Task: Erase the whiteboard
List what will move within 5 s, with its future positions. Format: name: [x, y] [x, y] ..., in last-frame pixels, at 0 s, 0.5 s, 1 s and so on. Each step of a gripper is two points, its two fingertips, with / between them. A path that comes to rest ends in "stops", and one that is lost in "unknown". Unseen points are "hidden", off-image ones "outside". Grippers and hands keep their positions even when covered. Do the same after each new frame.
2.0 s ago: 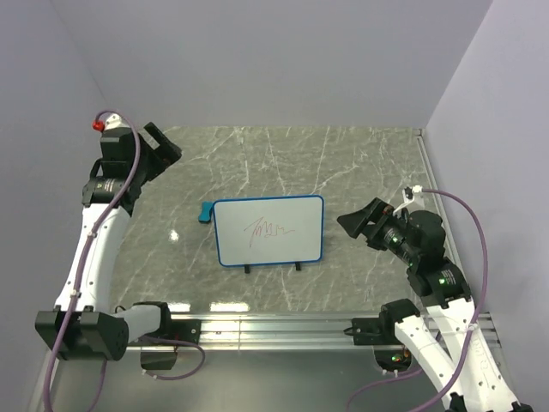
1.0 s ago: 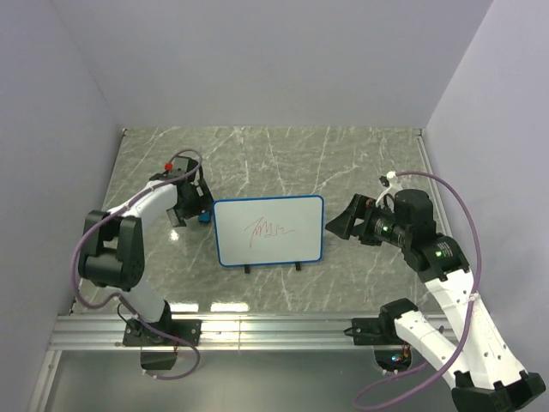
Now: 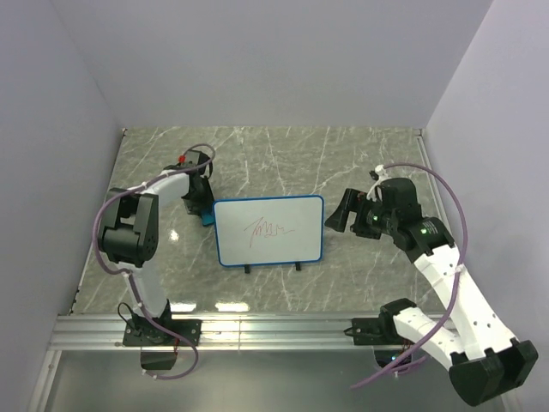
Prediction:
blue-framed whiteboard: [269, 231] [269, 231] [269, 231] [266, 230] [262, 227] [262, 218] [265, 205] [266, 203] stops
blue eraser: [207, 215] [208, 220] [197, 213] [203, 219] [251, 232] [272, 237] [273, 236] [259, 222] [274, 204] [271, 209] [282, 210]
robot's left gripper: [199, 213]/[210, 210] [202, 217]/[211, 214] [193, 207]/[202, 203] [191, 210]/[201, 205] [247, 228]/[257, 226] [280, 227]/[290, 226] [268, 227]/[278, 224] [249, 210]/[258, 206] [285, 188]/[294, 184] [266, 204]/[273, 200] [275, 202]/[283, 198]
robot's right gripper: [327, 222]/[350, 228] [318, 214]/[340, 218] [312, 201]/[331, 204] [311, 197]/[318, 198] [311, 203]/[314, 204] [313, 212]/[316, 212] [311, 222]/[313, 222] stops

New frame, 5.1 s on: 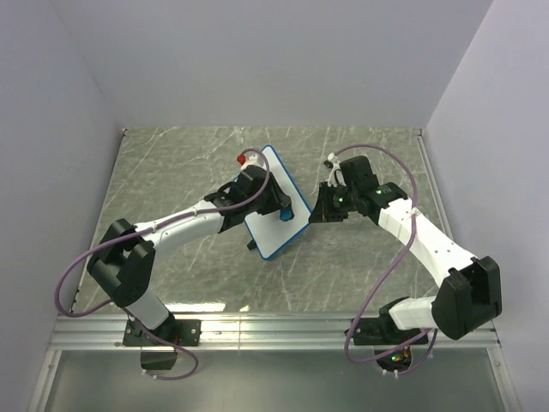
blue-framed whiteboard: [270, 203] [272, 203] [273, 202] [275, 202] [277, 201] [278, 200] [277, 199] [280, 200] [285, 200] [289, 199] [291, 199]
blue eraser: [285, 210] [270, 214] [274, 212] [284, 207] [273, 210] [266, 208] [281, 182] [279, 182] [264, 194] [291, 196] [292, 195]
robot's left gripper: [281, 203]/[289, 200] [262, 211]/[269, 207] [269, 201]/[276, 197] [281, 200]/[288, 197] [277, 210]/[284, 207] [258, 210]/[265, 206] [282, 174]/[290, 170] [276, 181]/[283, 178] [260, 192]/[267, 188] [294, 192]/[301, 190] [290, 192]/[297, 189]

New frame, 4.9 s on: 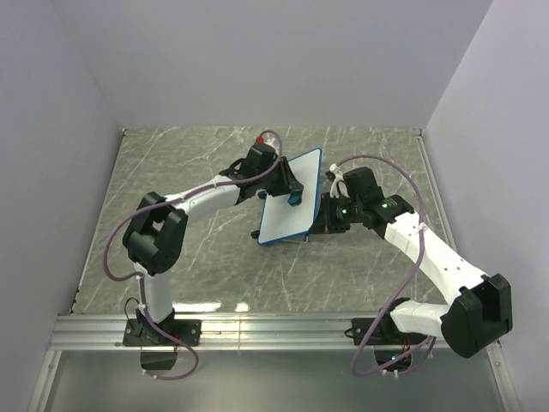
blue-framed whiteboard: [290, 199] [296, 198] [303, 198] [304, 198] stops
blue eraser: [294, 196] [279, 193] [304, 181] [308, 178] [300, 183] [286, 189] [278, 187] [262, 177] [234, 211] [244, 220] [244, 220]
robot's left gripper: [294, 191]/[301, 189] [279, 190]/[285, 188] [307, 174]/[314, 172] [309, 173]/[315, 171] [302, 179]/[308, 177] [287, 187]/[294, 185] [277, 183]/[284, 180] [259, 169]/[267, 166] [218, 211]/[236, 205] [206, 222]/[234, 213] [197, 182]/[227, 168]
robot's right gripper: [311, 231]/[312, 231] [311, 232]/[311, 232] [311, 233]/[311, 233] [311, 233]/[311, 233] [312, 235]/[312, 235] [312, 235]/[312, 235] [315, 245]/[315, 245] [312, 245]/[318, 244] [316, 239]/[335, 236] [328, 237]/[347, 234] [334, 240]/[351, 238]

